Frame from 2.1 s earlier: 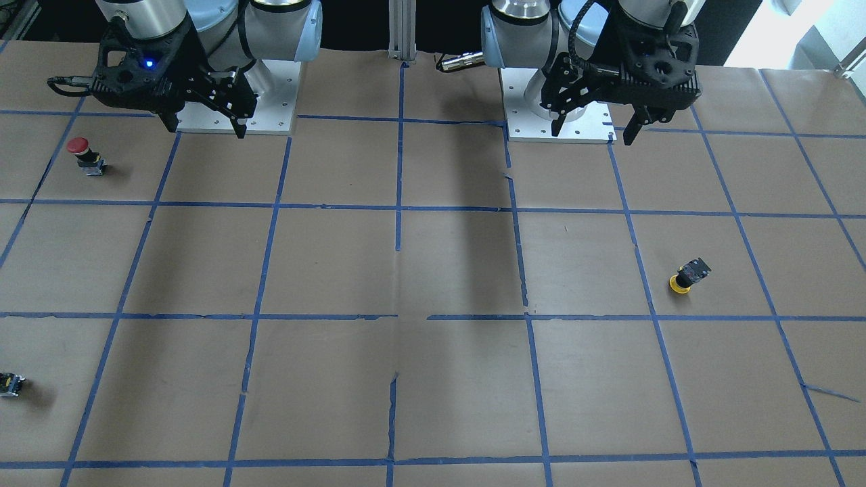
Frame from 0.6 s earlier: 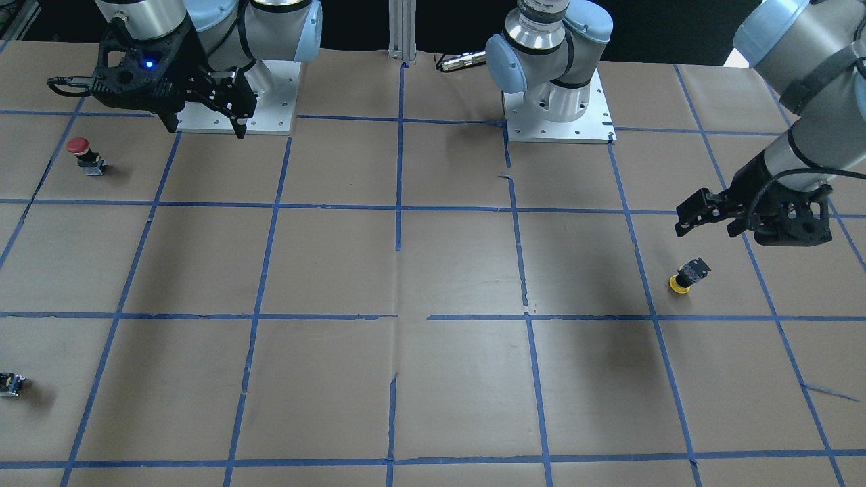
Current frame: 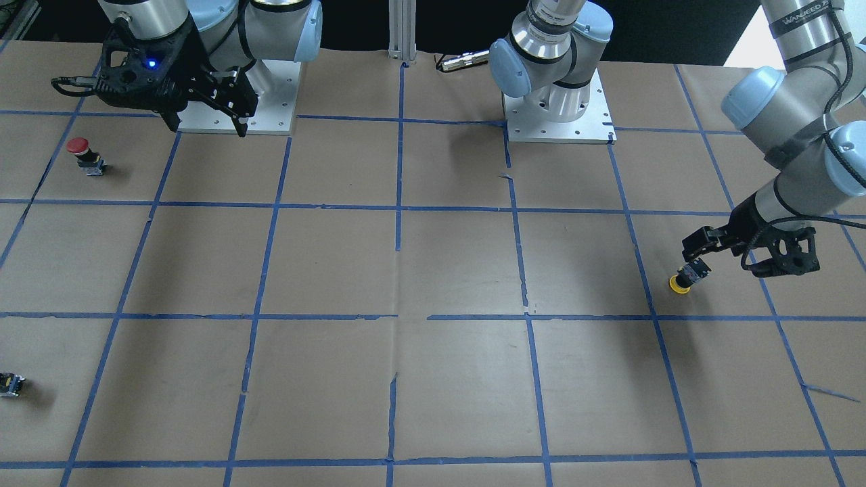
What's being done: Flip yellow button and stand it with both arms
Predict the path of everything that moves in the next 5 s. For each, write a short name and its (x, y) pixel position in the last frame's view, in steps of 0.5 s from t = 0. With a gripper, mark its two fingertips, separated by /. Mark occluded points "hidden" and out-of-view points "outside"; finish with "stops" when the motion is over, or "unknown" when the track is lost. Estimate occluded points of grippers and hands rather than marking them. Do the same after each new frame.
yellow push button: (689, 276) (689, 276) (689, 276) (689, 276) (689, 276) (645, 271) (568, 261) (491, 249) (411, 201) (368, 163) (351, 146)
robot's left gripper: (730, 253)/(686, 258) (728, 260)/(687, 267) (720, 265)/(685, 272) (713, 267)/(684, 273) (707, 268)/(688, 272) (691, 274)/(678, 276) (619, 272)/(609, 271) (516, 248)/(511, 242) (426, 204)/(425, 192) (389, 171)/(392, 156) (373, 156)/(377, 140)
robot's right gripper: (241, 132)/(180, 127) (244, 131)/(183, 126) (244, 132)/(185, 127) (244, 133)/(184, 128) (246, 138)/(187, 131) (243, 144)/(187, 133) (244, 143)/(187, 133) (244, 137)/(188, 126) (242, 137)/(186, 125) (226, 135)/(177, 126) (251, 117)/(215, 120)

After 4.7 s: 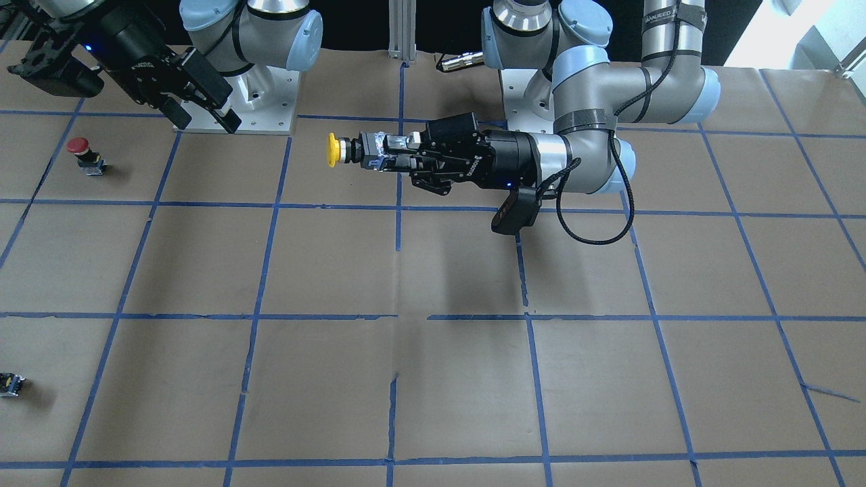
yellow push button: (357, 150) (347, 143) (338, 136) (333, 133) (332, 133) (332, 133) (332, 133) (322, 140) (313, 147) (242, 178) (170, 210)
robot's left gripper: (379, 161)/(383, 145) (371, 158)/(376, 142) (359, 149)/(364, 133) (351, 143)/(357, 127) (351, 143)/(356, 127) (351, 144)/(356, 128) (351, 145)/(356, 129) (351, 149)/(359, 124) (358, 150)/(363, 105) (384, 187)/(360, 151) (431, 225)/(389, 210)
robot's right gripper: (233, 129)/(189, 125) (265, 107)/(236, 114) (293, 112)/(276, 119) (301, 117)/(292, 118) (301, 118)/(295, 120) (306, 124)/(300, 125) (309, 127)/(306, 127) (308, 126)/(305, 127) (287, 137)/(283, 138) (211, 176)/(203, 176) (159, 202)/(139, 205)

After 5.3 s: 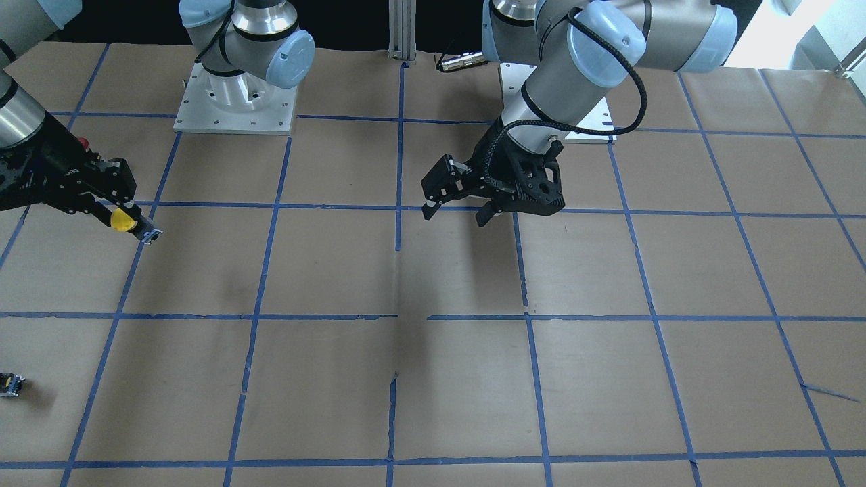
yellow push button: (134, 226) (91, 226) (77, 233) (67, 241) (61, 246) stops
robot's left gripper: (474, 223)/(425, 216) (563, 179)/(503, 180) (584, 171)/(520, 169) (591, 178)/(525, 175) stops
robot's right gripper: (140, 214)/(118, 219) (96, 212)/(74, 222) (68, 227)/(47, 238) (65, 233)/(43, 245) (58, 215)/(7, 236) (99, 180)/(43, 196) (178, 162)/(123, 174) (210, 160)/(152, 169) (245, 151)/(182, 153) (243, 105)/(175, 103) (240, 108)/(175, 101)

